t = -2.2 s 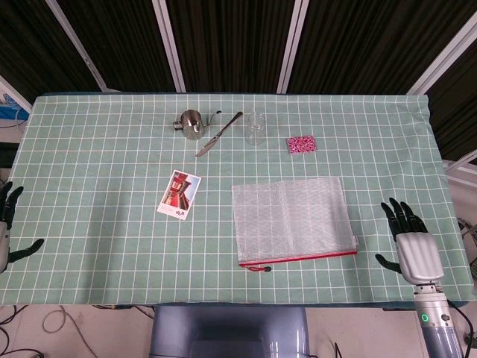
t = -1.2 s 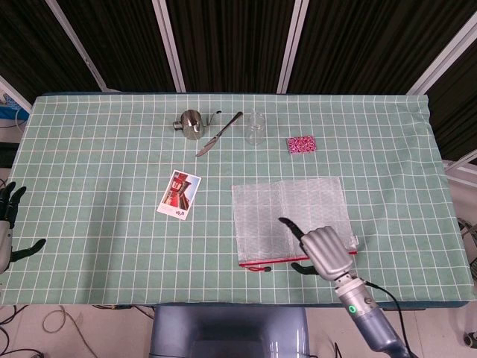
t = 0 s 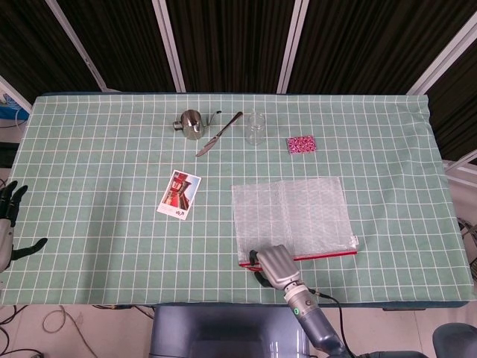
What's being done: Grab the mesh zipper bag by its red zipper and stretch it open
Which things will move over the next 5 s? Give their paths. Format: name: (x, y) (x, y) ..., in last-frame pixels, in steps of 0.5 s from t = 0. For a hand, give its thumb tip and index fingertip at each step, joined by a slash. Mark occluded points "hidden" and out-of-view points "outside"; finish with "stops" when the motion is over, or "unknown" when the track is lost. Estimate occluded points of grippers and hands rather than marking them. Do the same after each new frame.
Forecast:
mesh bag with red zipper: (292, 220) (292, 220) (292, 220) (293, 220) (293, 220) (293, 215) (290, 210) (285, 211) stops
left robot hand: (47, 239)/(28, 186) (47, 239)/(27, 186) (47, 239)/(27, 186) (47, 238)/(26, 185) (47, 238)/(26, 185) (61, 231)/(46, 177) (117, 216)/(118, 170) (185, 205)/(202, 176) (215, 216)/(230, 195) (226, 219)/(239, 204) (228, 220)/(238, 209)
right robot hand: (256, 273)/(253, 264) (260, 273)/(257, 266) (262, 273)/(260, 268) (263, 273)/(261, 268) (260, 266)/(259, 262) (255, 242)/(254, 237) (247, 224)/(246, 219) (238, 218)/(237, 213) (236, 218)/(235, 213) (238, 218)/(237, 213) (240, 218)/(239, 213)

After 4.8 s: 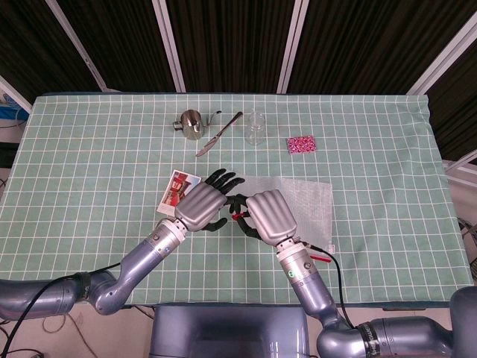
mesh bag with red zipper: (283, 212) (283, 212) (283, 212) (281, 211) (275, 203) (271, 194) (263, 186) (264, 175) (257, 174) (254, 173) (256, 199)
left robot hand: (227, 219)/(238, 209) (231, 220)/(239, 210) (233, 219)/(239, 210) (235, 209)/(239, 203) (238, 193)/(240, 189) (243, 183)/(245, 178) (230, 166)/(233, 161) (203, 163)/(205, 159) (187, 160)/(189, 156) (183, 160)/(185, 154) (173, 172)/(174, 142)
right robot hand: (239, 218)/(238, 213) (241, 218)/(240, 213) (244, 217)/(242, 212) (250, 216)/(249, 211) (261, 217)/(260, 213) (264, 216)/(264, 212) (288, 205)/(287, 201) (322, 187)/(323, 183) (344, 177)/(345, 172) (349, 176)/(349, 172) (347, 186)/(358, 150)

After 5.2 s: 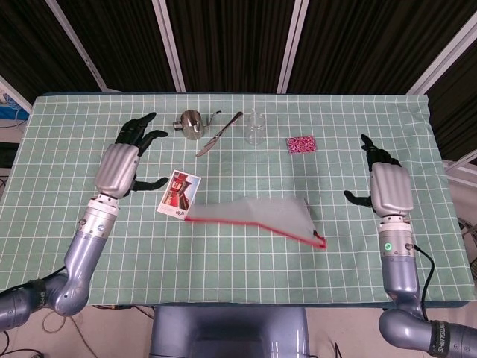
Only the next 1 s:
mesh bag with red zipper: (259, 216) (256, 236) (256, 237)
left robot hand: (167, 179)/(168, 134) (117, 209)/(113, 155) (54, 237)/(40, 183)
right robot hand: (344, 192)/(362, 135) (365, 216)/(381, 158) (393, 246)/(408, 191)

